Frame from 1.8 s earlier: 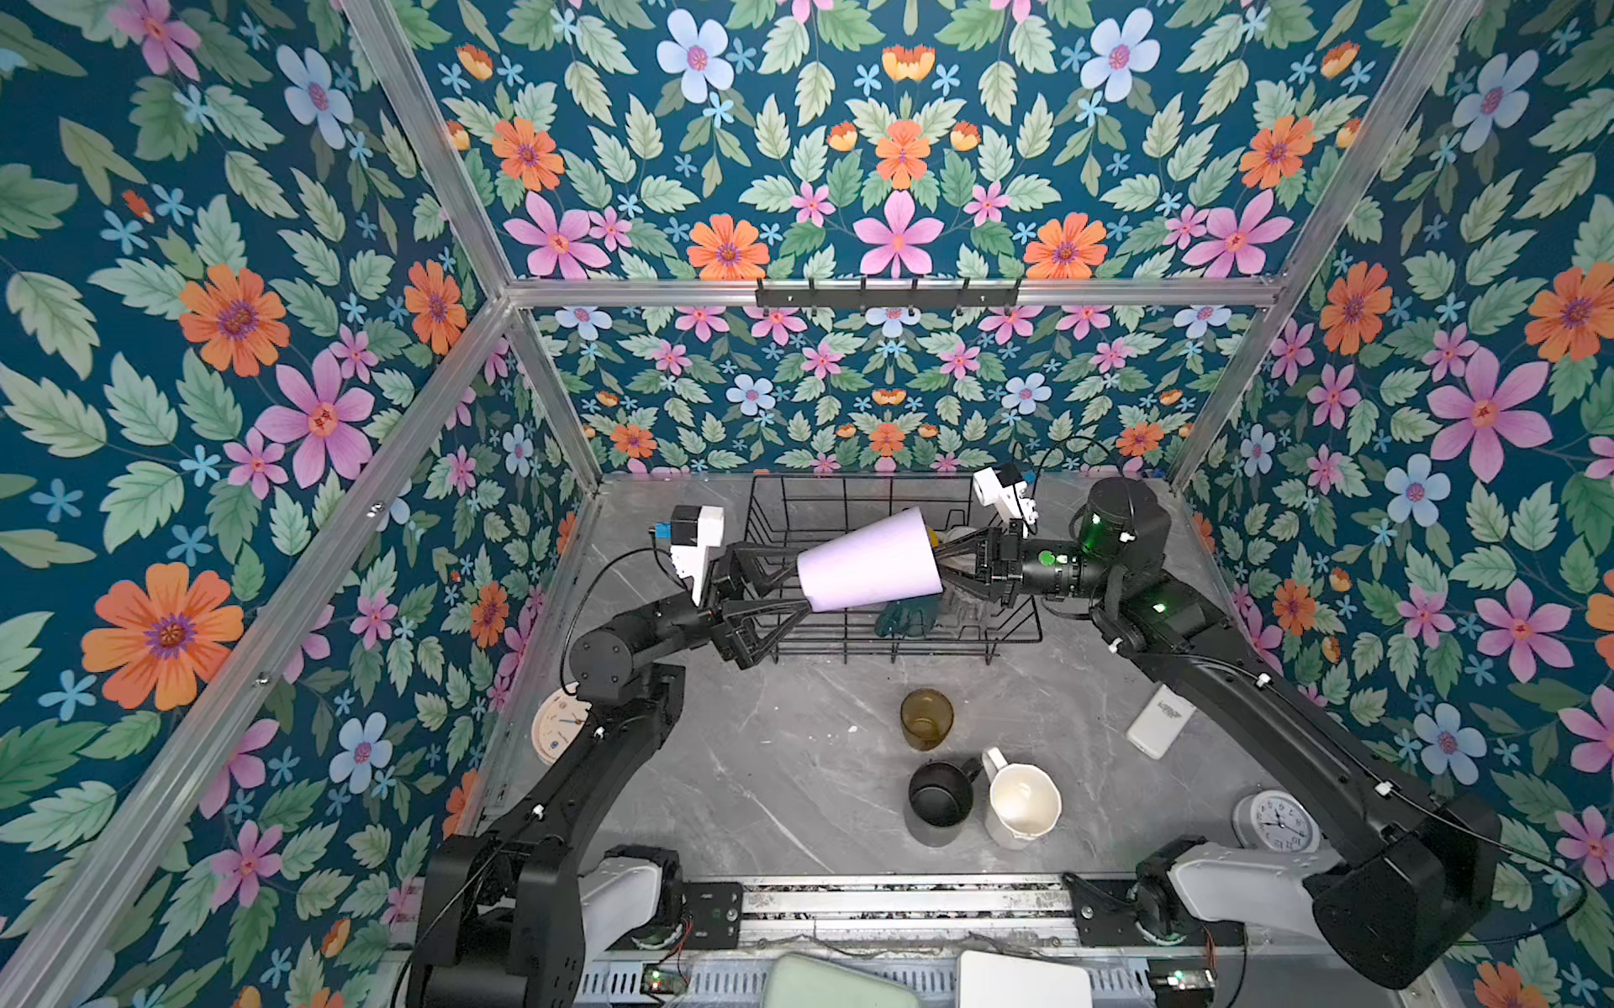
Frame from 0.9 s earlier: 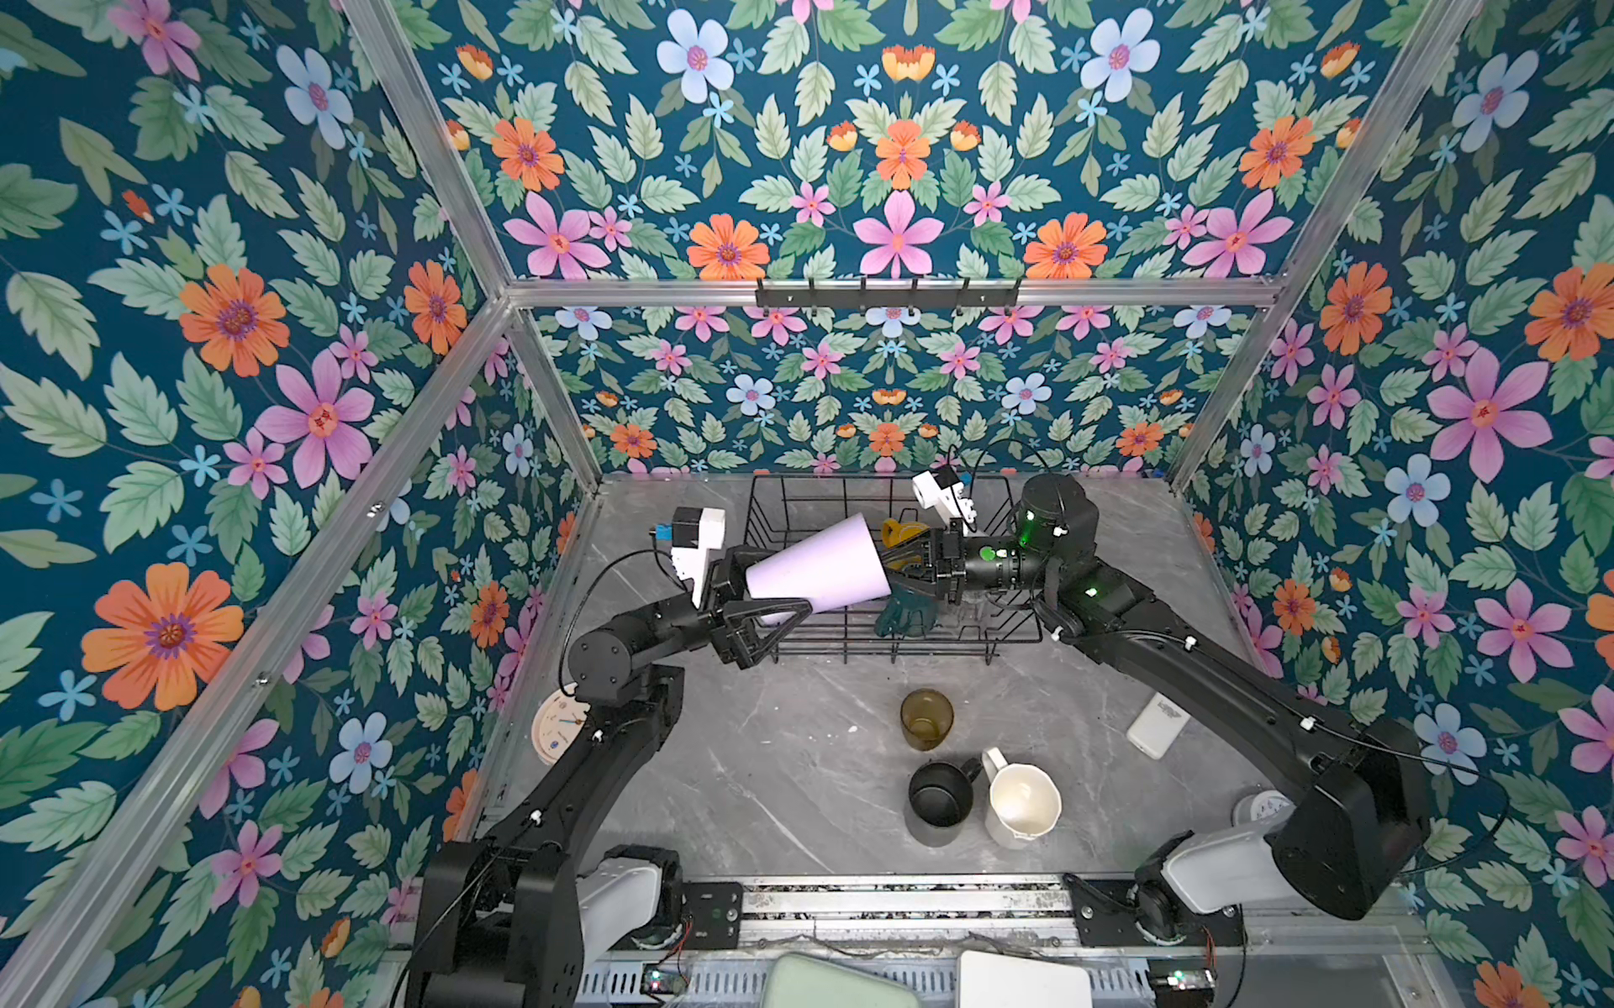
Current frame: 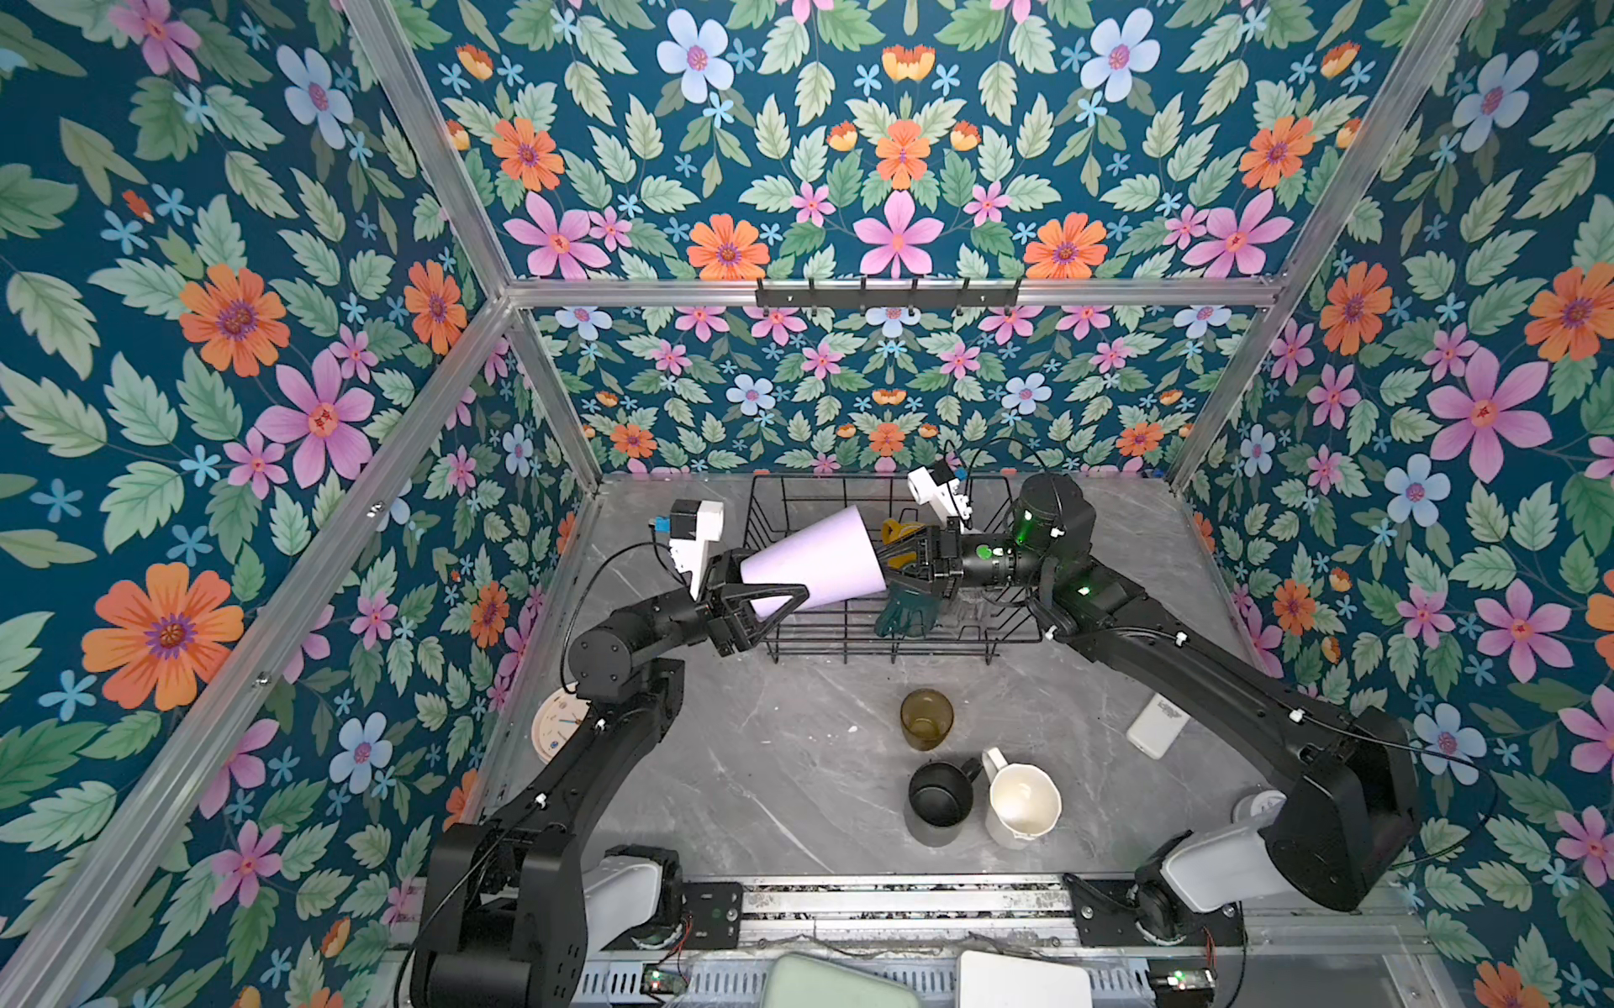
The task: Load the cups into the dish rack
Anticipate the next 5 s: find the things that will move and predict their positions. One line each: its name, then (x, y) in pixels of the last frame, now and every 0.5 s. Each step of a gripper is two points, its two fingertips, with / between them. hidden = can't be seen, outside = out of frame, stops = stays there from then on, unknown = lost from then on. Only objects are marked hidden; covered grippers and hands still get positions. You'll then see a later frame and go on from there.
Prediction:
lavender plastic cup: (815, 562) (817, 532) (791, 496) (791, 510) stops
robot's left gripper: (807, 559)/(806, 586) (800, 524)/(811, 556) (760, 497)/(797, 502) (772, 510)/(813, 517) (771, 515)/(811, 524) (775, 522)/(812, 533) (774, 525)/(815, 536) (763, 525)/(818, 540) (749, 484)/(812, 492) (716, 472)/(786, 471) (702, 480)/(774, 475)
robot's right gripper: (864, 559)/(864, 561) (961, 547)/(981, 566) (1044, 607)/(1094, 629) (1046, 631)/(1101, 649) (1042, 657)/(1096, 675) (1044, 670)/(1096, 690) (1043, 674)/(1095, 694) (1043, 674)/(1095, 694) (1040, 715)/(1084, 724) (1038, 793)/(1076, 796) (1036, 810)/(1063, 817)

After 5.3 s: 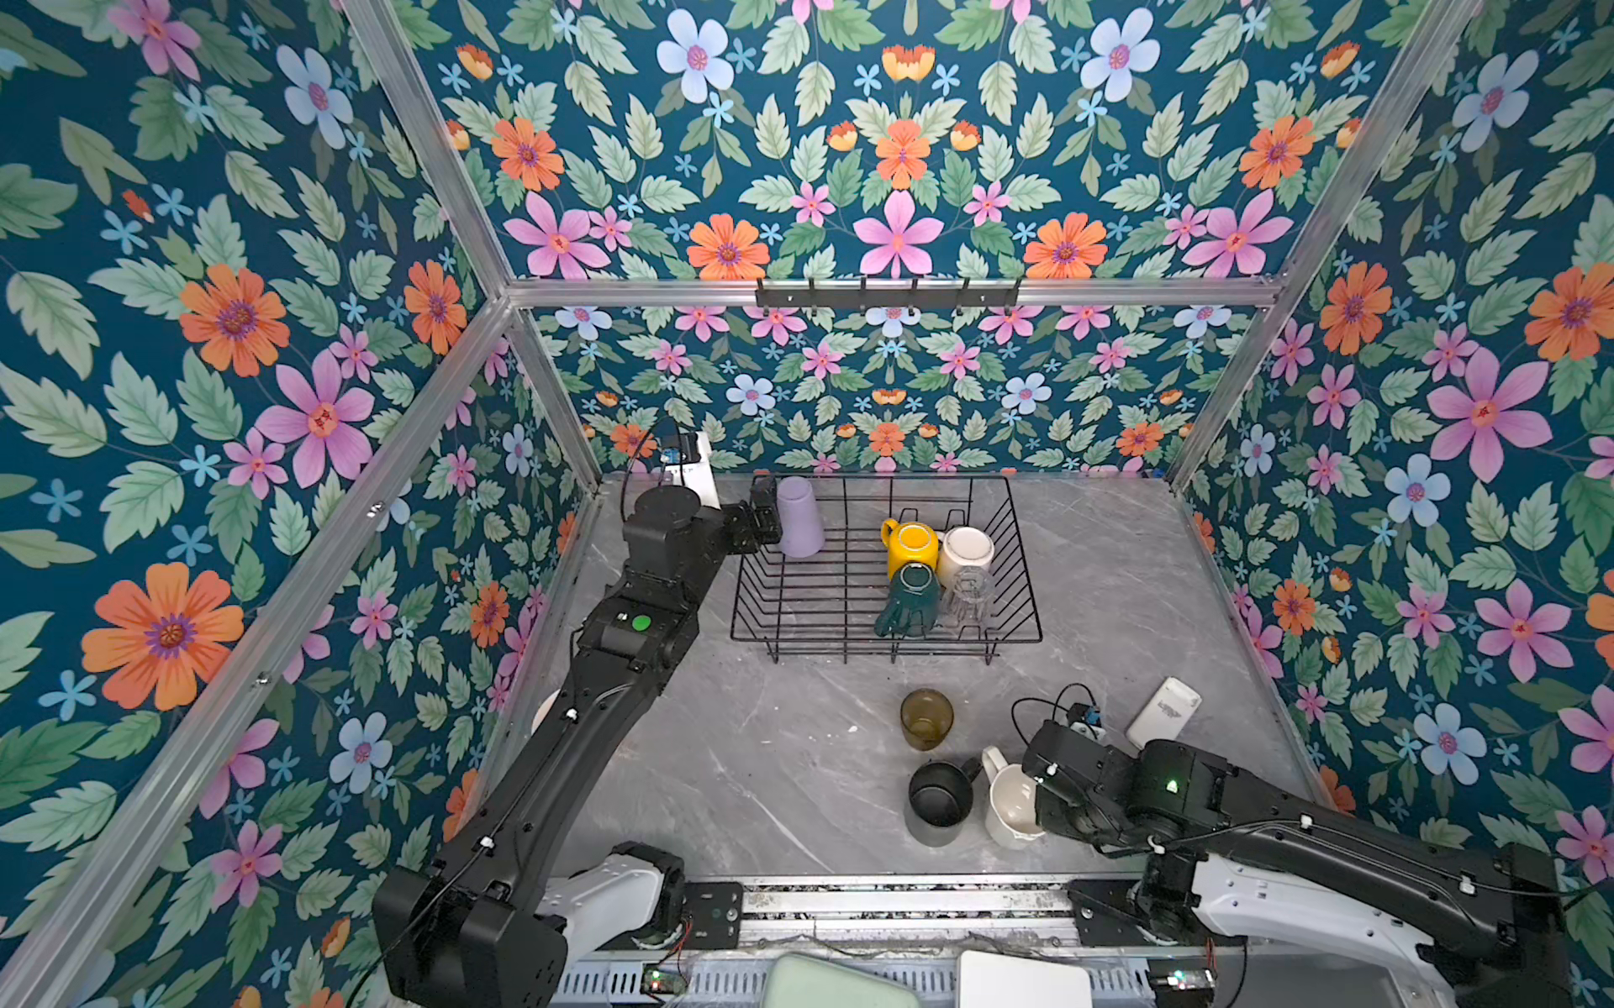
white faceted mug: (1019, 801) (1029, 791) (1067, 733) (989, 648) (934, 599) (906, 586) (873, 595) (845, 592) (832, 592) stops
robot's left gripper: (702, 486)/(773, 481) (704, 491)/(774, 486) (757, 501)/(814, 514) (819, 538)/(850, 579) (840, 562)/(852, 611) (844, 571)/(847, 626) stops
robot's right gripper: (1038, 811)/(1058, 816) (1053, 802)/(1059, 804) (1091, 748)/(1098, 750) (1014, 666)/(1018, 668) (957, 611)/(958, 613) (931, 591)/(931, 593) (894, 602)/(895, 603) (866, 599)/(866, 600) (853, 600)/(853, 601) (852, 596)/(853, 597) (885, 582)/(887, 589)

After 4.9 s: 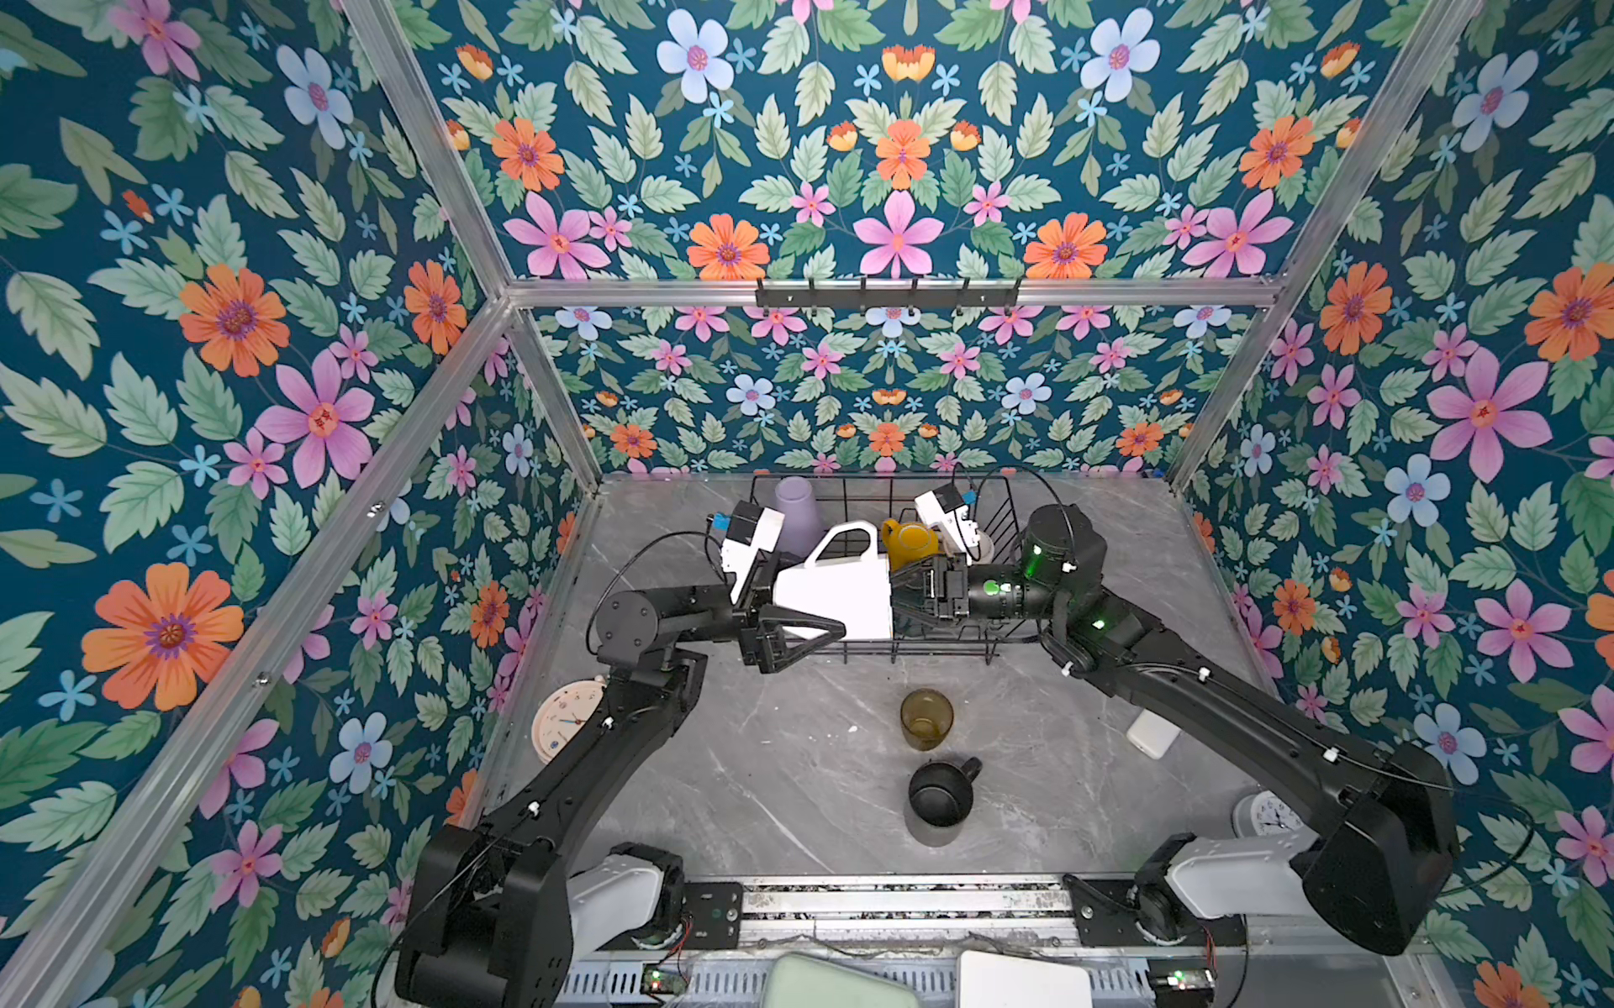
white faceted mug: (835, 592) (825, 543) (820, 511) (832, 515) (841, 529) (850, 542) stops
robot's left gripper: (849, 579)/(843, 623) (831, 534)/(849, 570) (803, 514)/(843, 526) (815, 512)/(865, 525) (816, 525)/(864, 541) (822, 536)/(867, 552) (826, 547)/(869, 563) (826, 548)/(868, 562) (824, 546)/(868, 560) (822, 540)/(872, 556) (813, 525)/(867, 540)
robot's right gripper: (868, 586)/(870, 592) (953, 595)/(976, 605) (989, 623)/(1027, 635) (995, 639)/(1036, 652) (1003, 661)/(1043, 675) (1006, 669)/(1045, 684) (1005, 671)/(1044, 687) (1006, 671)/(1044, 688) (1005, 671)/(1043, 688) (1002, 667)/(1042, 685) (985, 688)/(1027, 698)

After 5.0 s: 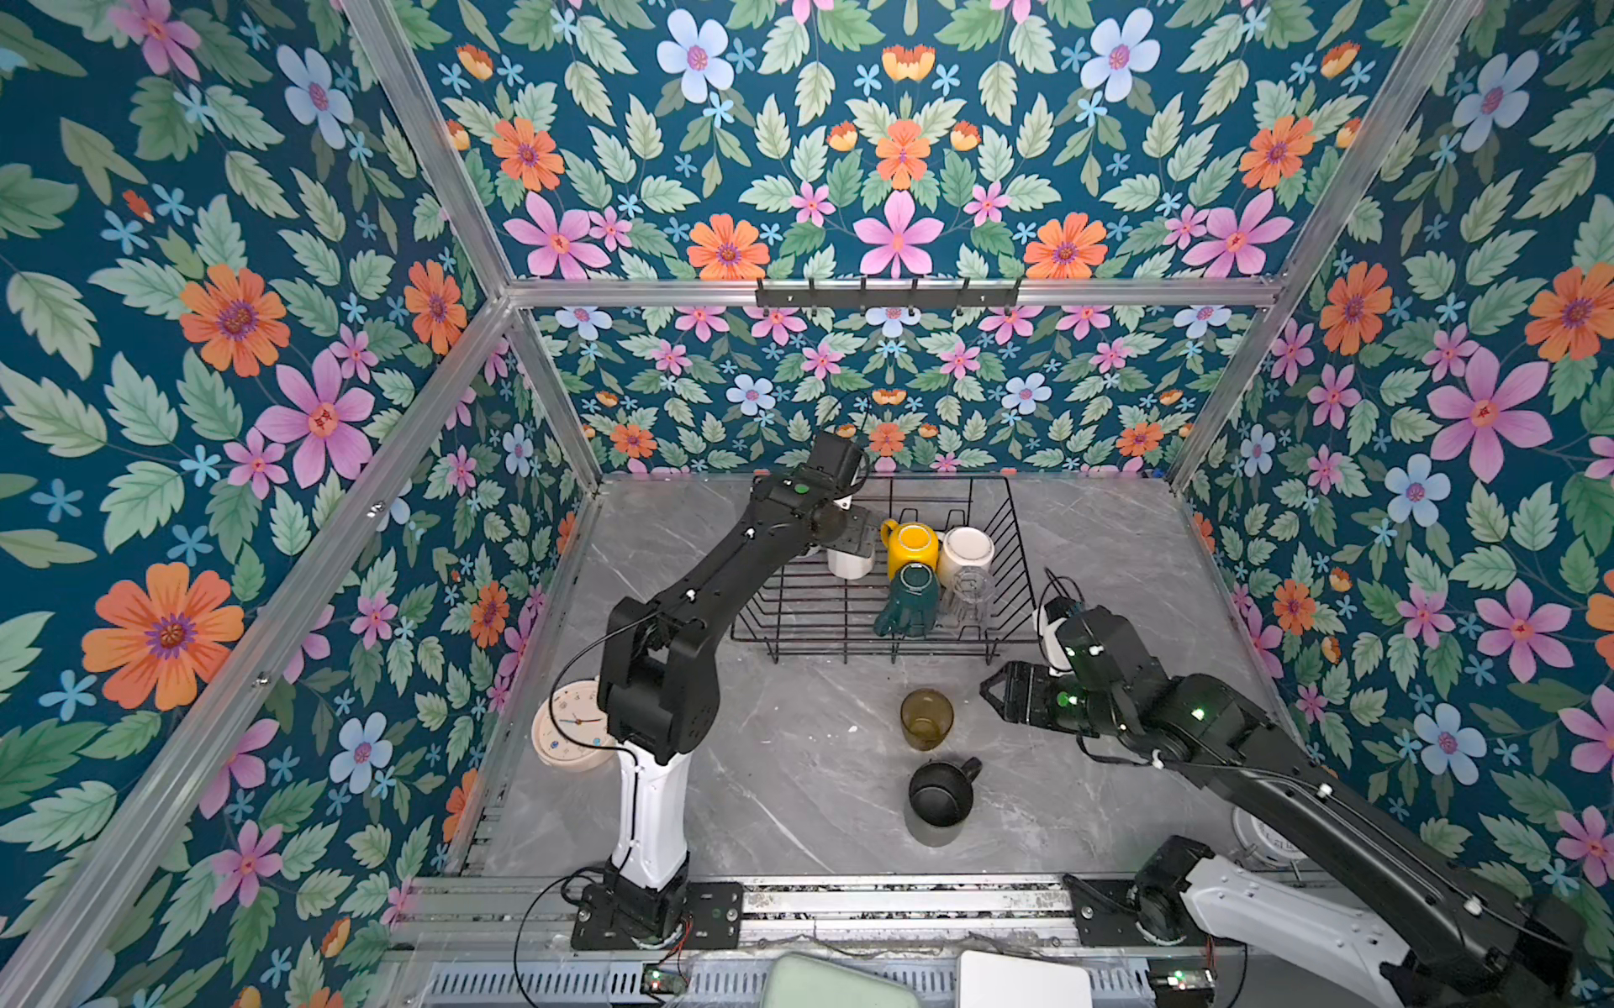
amber textured glass: (925, 718) (925, 718) (925, 718) (925, 711) (950, 684) (976, 658) (946, 633) (912, 617) (884, 617) (869, 616) (861, 604)
robot's left gripper: (812, 523)/(866, 537) (765, 500)/(833, 508) (714, 536)/(786, 536) (698, 551)/(770, 547) (708, 550)/(778, 546) (777, 538)/(832, 560) (858, 567)/(875, 615) (870, 584)/(873, 636) (873, 589)/(871, 641) (874, 600)/(871, 631) (873, 585)/(872, 619)
robot's right gripper: (982, 689)/(1024, 698) (951, 703)/(989, 703) (936, 715)/(959, 714) (936, 715)/(940, 714) (941, 690)/(945, 690) (994, 663)/(996, 664) (981, 620)/(982, 621) (924, 614)/(924, 615) (889, 619)/(890, 620) (875, 618)/(875, 618) (900, 610)/(904, 613)

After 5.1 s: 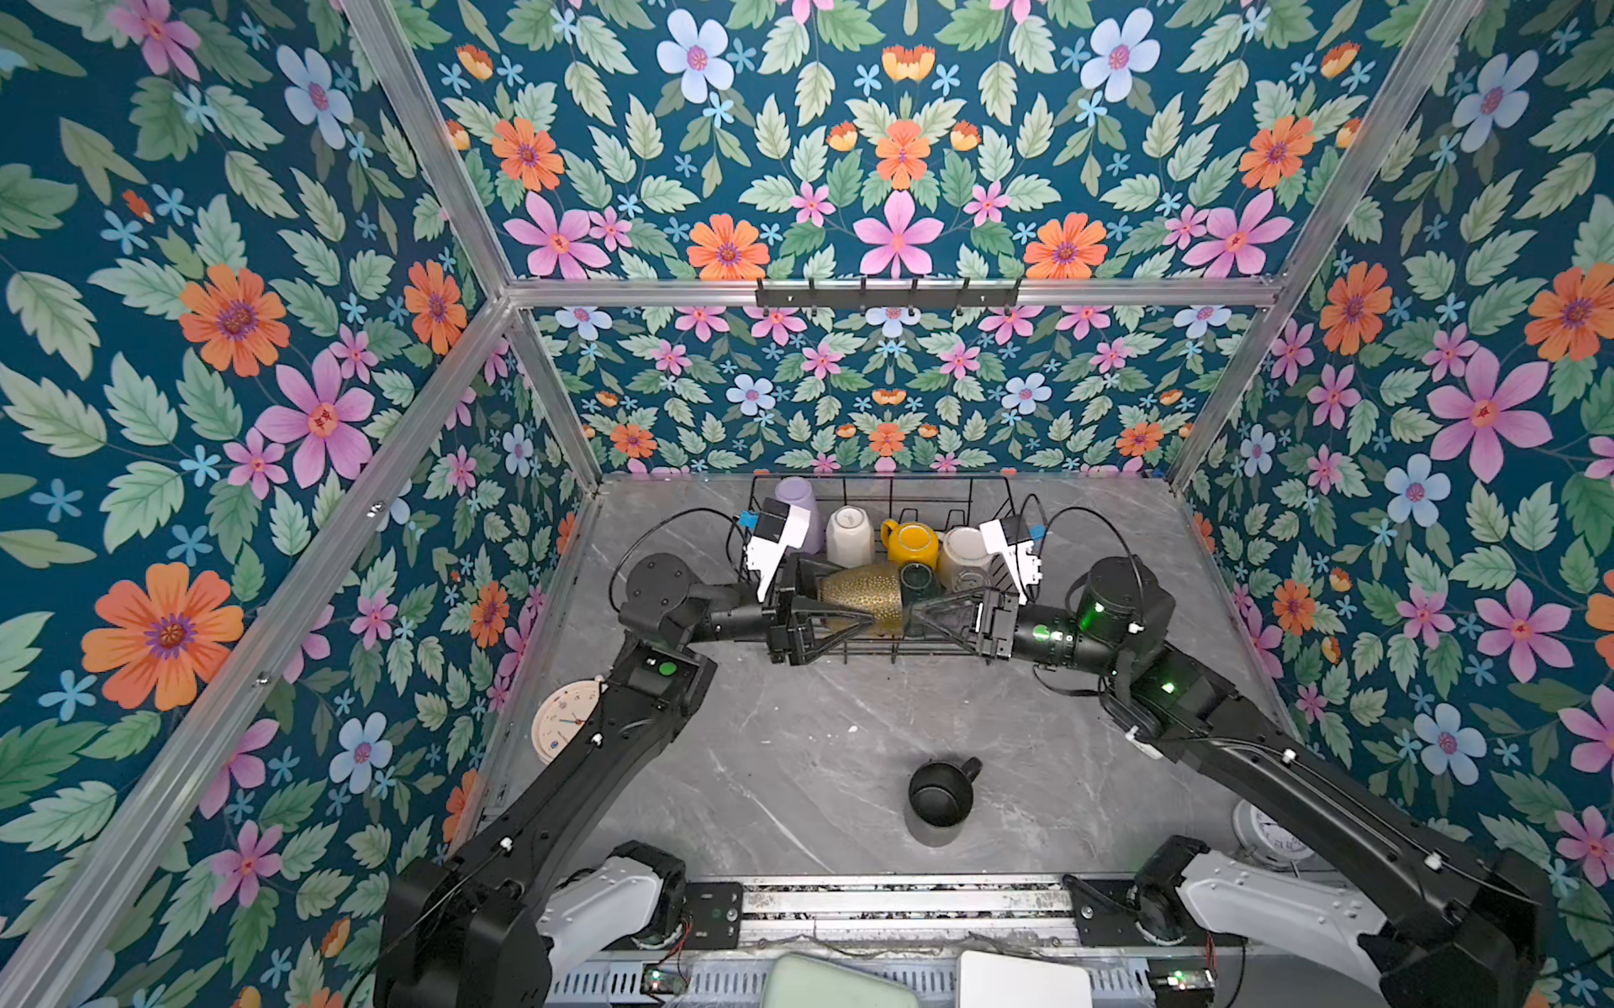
amber textured glass: (860, 600) (837, 590) (815, 580) (792, 570) stops
robot's left gripper: (871, 580)/(873, 614) (829, 531)/(863, 547) (779, 550)/(820, 561) (772, 564)/(810, 576) (774, 575)/(811, 588) (775, 579)/(814, 592) (771, 576)/(819, 592) (762, 542)/(821, 559) (726, 509)/(795, 517) (683, 516)/(758, 514) (675, 528)/(751, 522)
robot's right gripper: (912, 607)/(918, 612) (1006, 636)/(1055, 647) (1027, 658)/(1083, 671) (1034, 667)/(1092, 680) (1036, 675)/(1093, 690) (1035, 677)/(1091, 692) (1027, 677)/(1083, 692) (1002, 719)/(1046, 725) (969, 771)/(1012, 769) (952, 790)/(983, 791) (950, 795)/(973, 796)

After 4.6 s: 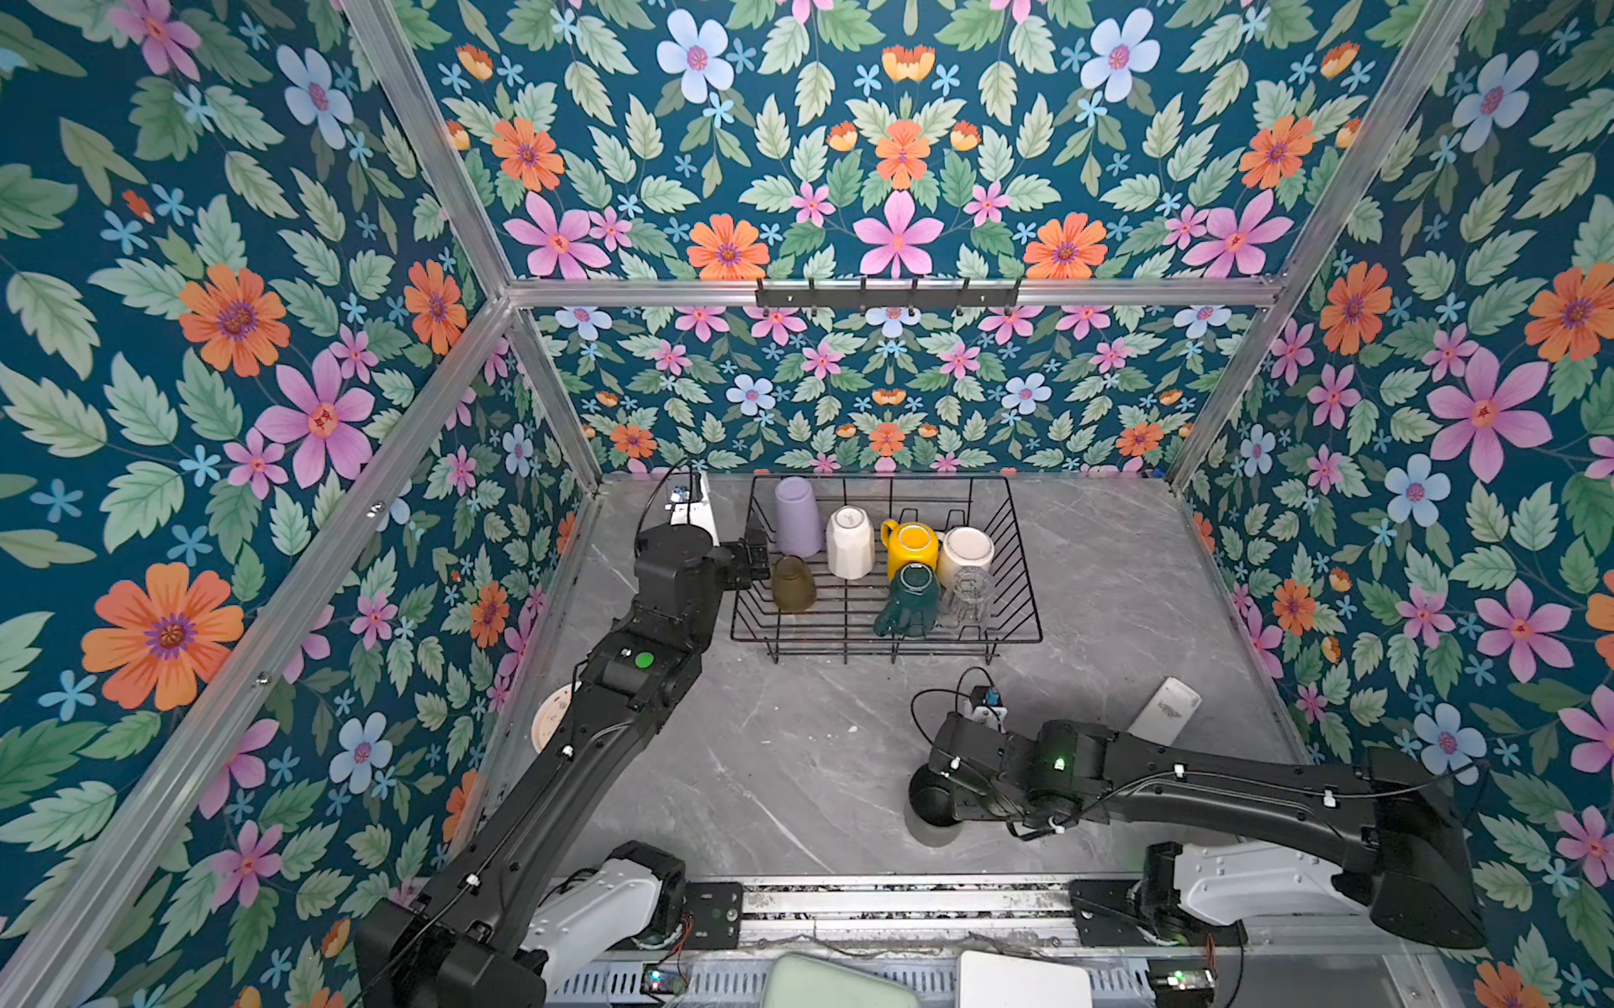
black mug: (941, 799) (936, 795) (931, 791) (962, 743) (980, 679) (932, 626) (915, 613) (891, 617) (871, 617) (862, 617) (855, 617)
robot's left gripper: (680, 522)/(755, 518) (675, 528)/(751, 522) (675, 529)/(750, 522) (722, 527)/(791, 533) (833, 546)/(867, 597) (853, 572)/(870, 632) (856, 578)/(869, 641) (859, 581)/(870, 643) stops
robot's right gripper: (954, 793)/(981, 794) (950, 794)/(970, 795) (959, 791)/(963, 791) (980, 753)/(986, 755) (995, 690)/(998, 693) (944, 634)/(945, 637) (926, 623)/(926, 626) (901, 630)/(902, 632) (881, 627)/(882, 630) (867, 628)/(867, 631) (864, 629)/(865, 631)

